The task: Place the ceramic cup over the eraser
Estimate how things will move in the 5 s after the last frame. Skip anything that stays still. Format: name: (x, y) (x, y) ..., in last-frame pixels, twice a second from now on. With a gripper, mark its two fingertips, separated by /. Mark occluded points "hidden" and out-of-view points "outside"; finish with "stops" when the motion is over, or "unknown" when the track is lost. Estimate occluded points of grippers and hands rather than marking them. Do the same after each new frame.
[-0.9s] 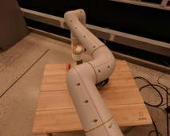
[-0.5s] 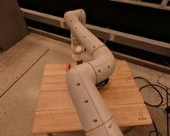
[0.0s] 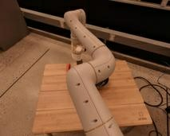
white ceramic cup: (77, 53) (77, 53) (78, 55) (79, 56) (80, 58) (80, 57) (80, 57) (80, 59) (81, 64) (80, 66) (80, 66)
robot's right gripper: (79, 54)/(80, 53) (79, 54)/(80, 53) (81, 51)/(82, 51) (82, 56)/(83, 56) (81, 58)/(82, 58) (82, 57)/(82, 57) (82, 56)/(83, 56) (81, 59)/(81, 58) (83, 64)/(83, 63) (81, 64)/(82, 64) (79, 66)/(85, 63)

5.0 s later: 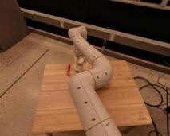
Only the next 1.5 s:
robot's right gripper: (79, 66)/(85, 63) (75, 67)/(88, 61) stops

